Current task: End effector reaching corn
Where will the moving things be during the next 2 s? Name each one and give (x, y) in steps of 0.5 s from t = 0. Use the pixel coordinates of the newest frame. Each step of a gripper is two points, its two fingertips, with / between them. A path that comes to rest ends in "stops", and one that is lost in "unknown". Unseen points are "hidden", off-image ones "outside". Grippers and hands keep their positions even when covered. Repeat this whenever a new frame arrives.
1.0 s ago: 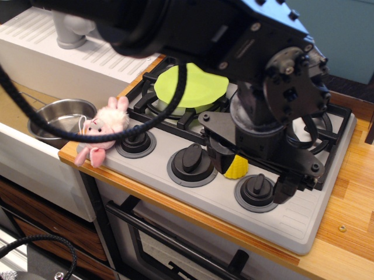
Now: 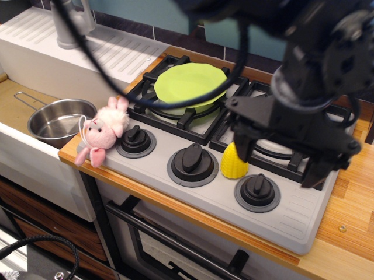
black robot gripper: (243, 160)/(306, 186) (238, 155)/(296, 181) (232, 150)/(287, 175) (230, 142)/(282, 166) (231, 132)/(279, 154)

